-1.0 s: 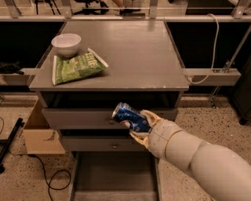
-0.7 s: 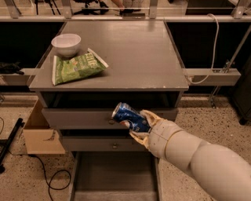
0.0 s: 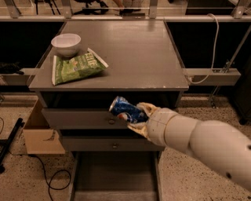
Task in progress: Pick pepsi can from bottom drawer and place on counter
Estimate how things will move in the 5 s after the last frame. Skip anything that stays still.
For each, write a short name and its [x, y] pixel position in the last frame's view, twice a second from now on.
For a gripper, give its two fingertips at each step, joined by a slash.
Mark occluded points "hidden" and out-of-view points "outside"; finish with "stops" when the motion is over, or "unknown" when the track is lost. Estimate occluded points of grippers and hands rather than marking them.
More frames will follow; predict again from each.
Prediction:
blue pepsi can: [129, 112] [131, 98] [132, 85] [135, 83] [134, 77] [134, 60] [133, 51] [132, 46] [131, 40] [133, 45] [133, 45]
robot gripper: [128, 125]/[138, 105] [128, 111]/[140, 94] [129, 98]/[143, 83] [130, 96]/[146, 83] [129, 90]/[146, 77] [130, 74]/[147, 61] [130, 64]/[146, 51] [129, 58]/[145, 45] [128, 53]/[143, 40] [130, 57]/[145, 45] [130, 57]/[145, 45]

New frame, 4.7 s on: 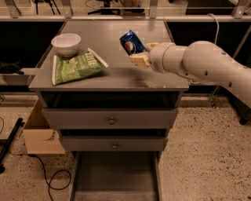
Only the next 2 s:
blue pepsi can: [133, 45] [133, 45] [133, 45] [131, 48] [125, 58]
robot gripper: [130, 57]/[145, 45] [130, 57]/[145, 45] [130, 57]/[145, 45] [128, 60]/[148, 43] [122, 70]/[158, 38]

